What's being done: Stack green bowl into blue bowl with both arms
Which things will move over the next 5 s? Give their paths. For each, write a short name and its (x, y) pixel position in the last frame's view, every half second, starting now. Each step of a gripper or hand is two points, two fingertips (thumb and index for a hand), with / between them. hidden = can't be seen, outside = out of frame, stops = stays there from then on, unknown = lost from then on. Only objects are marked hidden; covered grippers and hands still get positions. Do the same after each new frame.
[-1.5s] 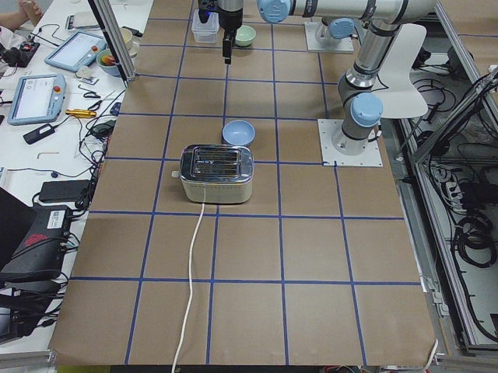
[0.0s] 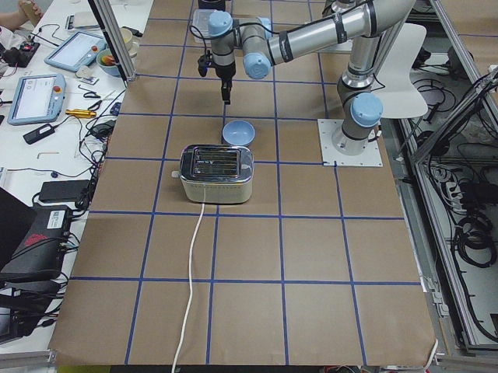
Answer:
blue bowl: (238, 134) (238, 134) (238, 134) (233, 115) (226, 89) (226, 71) (223, 71) stops
right gripper: (226, 104)/(226, 99) (232, 114)/(231, 110) (237, 124)/(236, 120) (233, 108)/(233, 105) (226, 81)/(226, 78) (226, 63)/(226, 60) stops
left gripper: outside outside outside outside outside (240, 20)/(240, 16) (240, 26)/(240, 22) (240, 29)/(240, 25) (240, 30)/(240, 26) (240, 30)/(240, 27) (237, 27)/(237, 24)
human hand: (36, 13)/(40, 16) (36, 13)/(40, 16) (36, 13)/(40, 16) (34, 12)/(38, 15) (30, 12)/(34, 15) (23, 11)/(27, 14) stops

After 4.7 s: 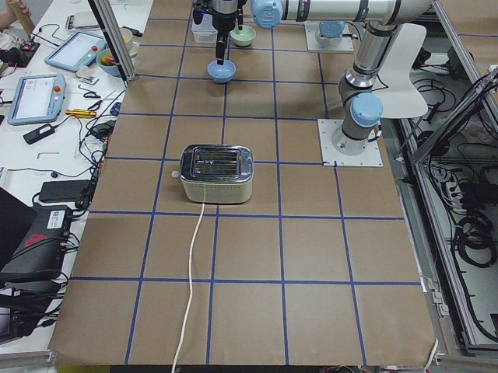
green bowl: (243, 35) hidden hidden hidden hidden (221, 63) (221, 65) stops
right gripper: (220, 64)/(220, 61) (223, 64)/(223, 60) (226, 63)/(226, 59) (227, 63)/(227, 59) (227, 62)/(227, 58) (227, 62)/(227, 58) stops
left gripper: (240, 30)/(240, 27) (236, 25)/(236, 22) (231, 19)/(231, 16) (227, 27)/(227, 24) (223, 43)/(223, 40) (220, 54)/(220, 51) (220, 55)/(220, 52) (220, 57)/(220, 53) (222, 42)/(222, 39) (224, 30)/(224, 26) (227, 23)/(227, 19)

